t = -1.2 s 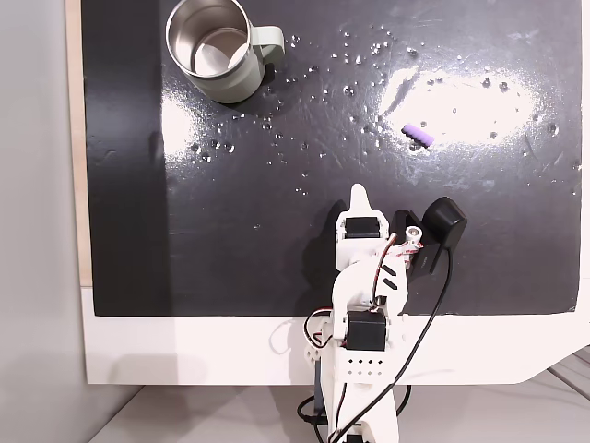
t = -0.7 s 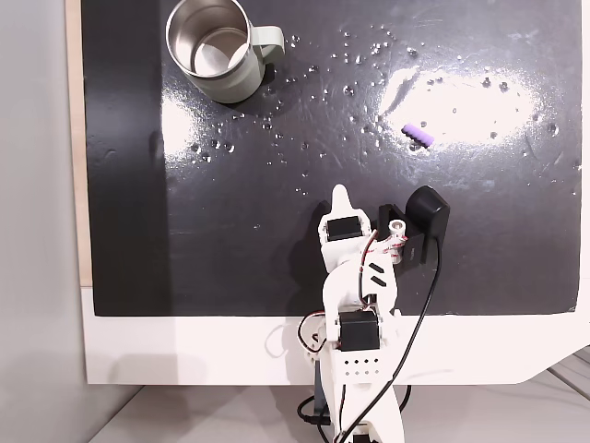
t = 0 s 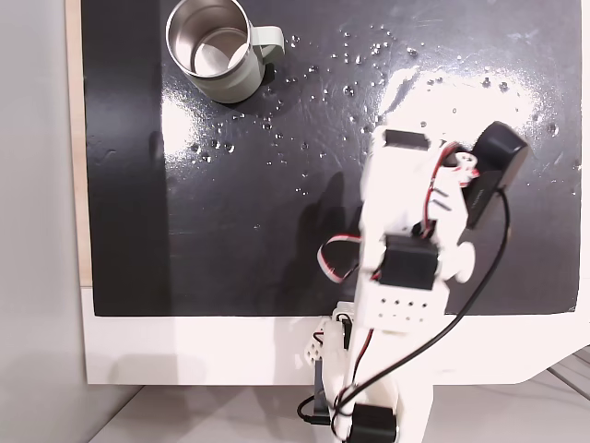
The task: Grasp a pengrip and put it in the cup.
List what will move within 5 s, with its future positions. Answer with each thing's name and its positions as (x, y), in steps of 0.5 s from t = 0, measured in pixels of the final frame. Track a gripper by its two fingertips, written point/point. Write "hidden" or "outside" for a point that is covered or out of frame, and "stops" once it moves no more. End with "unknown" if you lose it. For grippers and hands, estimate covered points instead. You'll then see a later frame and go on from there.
purple pen grip: hidden (418, 136) (418, 136) (418, 136) (418, 136) (413, 133) (403, 115) (346, 66) hidden hidden hidden
gripper: (387, 125)/(387, 125) (427, 130)/(427, 130) (421, 138)/(436, 112) (416, 145)/(430, 121) (417, 148)/(429, 129) (418, 148)/(418, 148) (405, 124)/(406, 123) (365, 77)/(365, 76) (256, 43)/(256, 42) (219, 23)/(219, 22) (206, 29)/outside

